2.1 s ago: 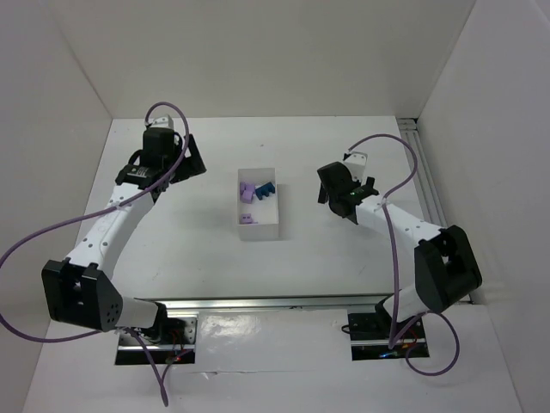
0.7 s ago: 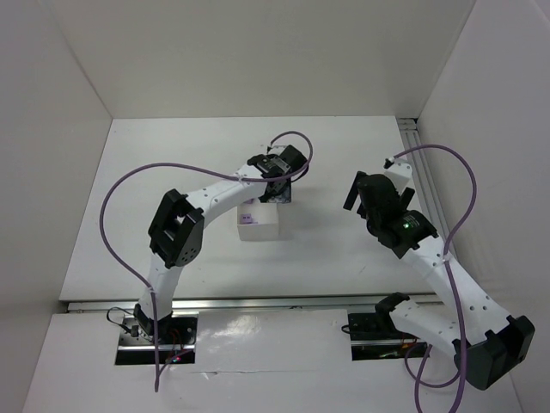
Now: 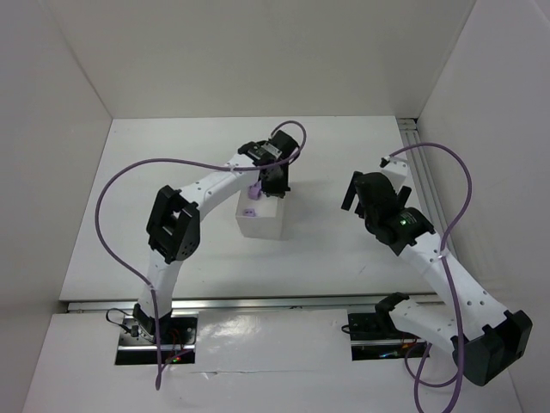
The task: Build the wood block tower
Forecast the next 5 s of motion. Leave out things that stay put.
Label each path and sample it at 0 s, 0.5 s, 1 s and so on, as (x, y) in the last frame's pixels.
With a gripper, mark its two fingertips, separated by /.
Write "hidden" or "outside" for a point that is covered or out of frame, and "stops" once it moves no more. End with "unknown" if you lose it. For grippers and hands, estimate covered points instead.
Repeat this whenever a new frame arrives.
white perforated plastic bin: (262, 201) (291, 186) (312, 190) (309, 201) (315, 193) (324, 191) (328, 190) (324, 190) (327, 180) (278, 172) (229, 164)
purple cube with dark window marks: (249, 213) hidden hidden hidden hidden hidden hidden hidden (293, 204) (289, 203) (286, 201)
purple cube: (253, 194) hidden hidden hidden hidden hidden hidden hidden (295, 175) stops
robot's left gripper: (282, 196)/(282, 196) (300, 178)/(300, 178) (309, 180)/(309, 180) (305, 184)/(305, 184) (310, 177)/(310, 177) (316, 178)/(316, 178) (324, 175)/(324, 175) (315, 175)/(315, 175) (327, 165)/(327, 165) (327, 171)/(327, 171) (266, 117)/(266, 117)
robot's right gripper: (353, 196)/(384, 206) (353, 193)/(384, 203) (355, 193)/(386, 203) (355, 193)/(386, 203) (354, 194)/(386, 204) (354, 194)/(386, 204) (358, 195)/(390, 205) (358, 195)/(390, 205) (357, 193)/(389, 203) (357, 183)/(389, 193) (360, 163)/(394, 175)

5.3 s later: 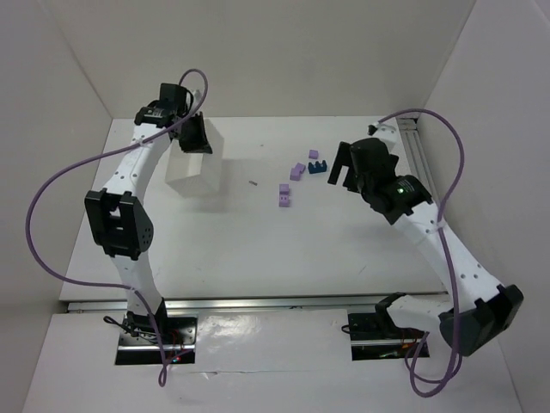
white perforated plastic bin: (195, 159) (172, 172) (160, 182) stops
purple cube with dark window marks: (284, 200) (284, 200) (284, 200) (284, 200) (284, 200) (294, 198) (299, 197) stops
robot's left gripper: (211, 151)/(211, 151) (178, 168)/(178, 168) (163, 175)/(185, 172) (163, 166)/(192, 161) (177, 169)/(206, 166) (178, 169)/(207, 167) (180, 169)/(209, 167) (184, 170)/(214, 169) (179, 170)/(209, 168) stops
robot's right gripper: (336, 171)/(368, 179) (295, 198)/(322, 199) (273, 201)/(298, 200) (275, 199)/(293, 198) (279, 201)/(289, 201) (292, 200)/(301, 199) (292, 196)/(306, 196) (278, 174)/(297, 175) (276, 185)/(293, 184) (277, 186)/(288, 185) (278, 193)/(287, 193)

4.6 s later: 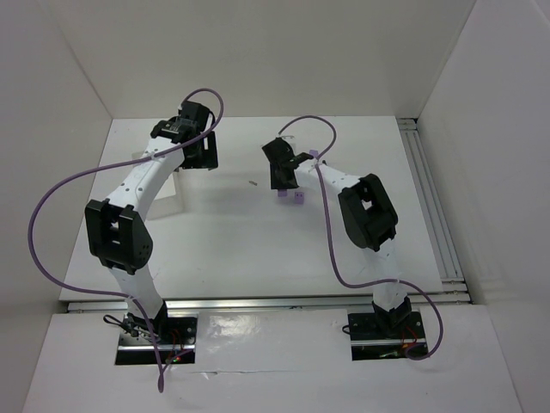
purple cube: (282, 191) (283, 200) stops
robot's left gripper: (178, 169)/(208, 168) (178, 172)/(208, 170) (179, 173)/(208, 172) (179, 173)/(209, 172) (181, 173)/(210, 172) (182, 173)/(211, 172) (183, 174)/(212, 173) stops
robot's right gripper: (277, 186)/(287, 186) (279, 195)/(287, 195) (277, 197)/(294, 195) (288, 185)/(307, 185) (291, 191)/(307, 191) (295, 196)/(304, 196) (292, 199)/(301, 199) (292, 202)/(303, 202) (284, 194)/(311, 193) (281, 201)/(307, 199) (279, 203)/(305, 201)

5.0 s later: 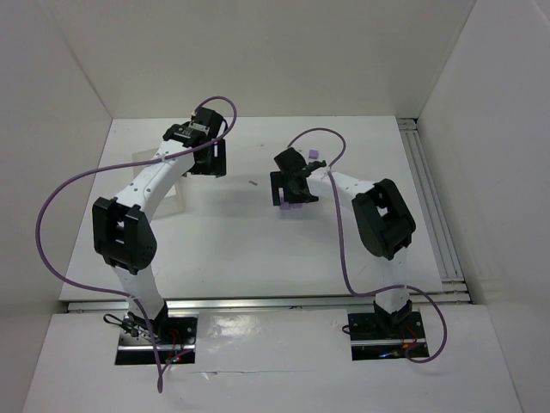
robot's right gripper: (280, 204)/(305, 201) (280, 201)/(302, 198) (280, 201)/(301, 199) (283, 200)/(301, 199) (281, 200)/(300, 200) (278, 203)/(303, 202) (271, 174)/(298, 173) (296, 154)/(307, 156) (287, 161)/(308, 164) (289, 172)/(301, 173) (288, 169)/(297, 170)

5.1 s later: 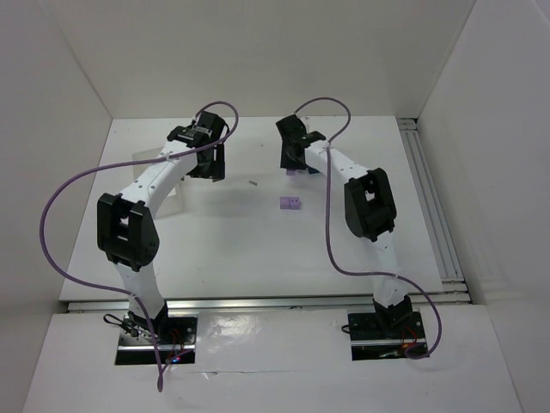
purple cube: (290, 170) (285, 194) stops
robot's right gripper: (287, 167)/(296, 167) (281, 189)/(291, 189) (282, 196)/(292, 195) (280, 195)/(290, 195) (280, 196)/(289, 195) (278, 196)/(291, 195) (280, 195)/(291, 195) (275, 195)/(296, 194) (283, 156)/(304, 158) (303, 146)/(324, 150) (305, 151)/(320, 153)

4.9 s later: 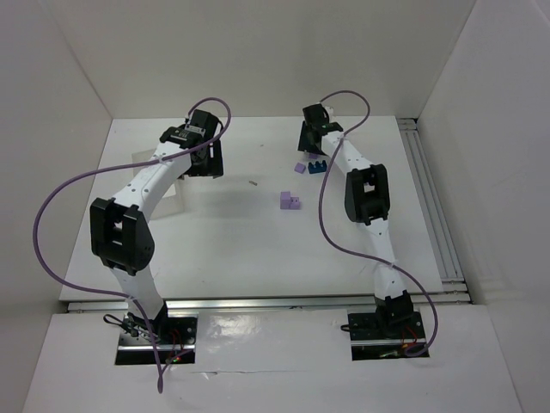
small purple block: (314, 154) (312, 154) (308, 153) (305, 190) (301, 197) (298, 198) stops
robot's right gripper: (305, 150)/(321, 153) (309, 151)/(317, 152) (305, 144)/(314, 145) (301, 188)/(310, 188) (296, 193)/(306, 193) (293, 194)/(302, 194) (292, 194)/(302, 195) (292, 194)/(302, 195) (292, 193)/(304, 194) (287, 174)/(303, 175) (287, 170)/(305, 172)

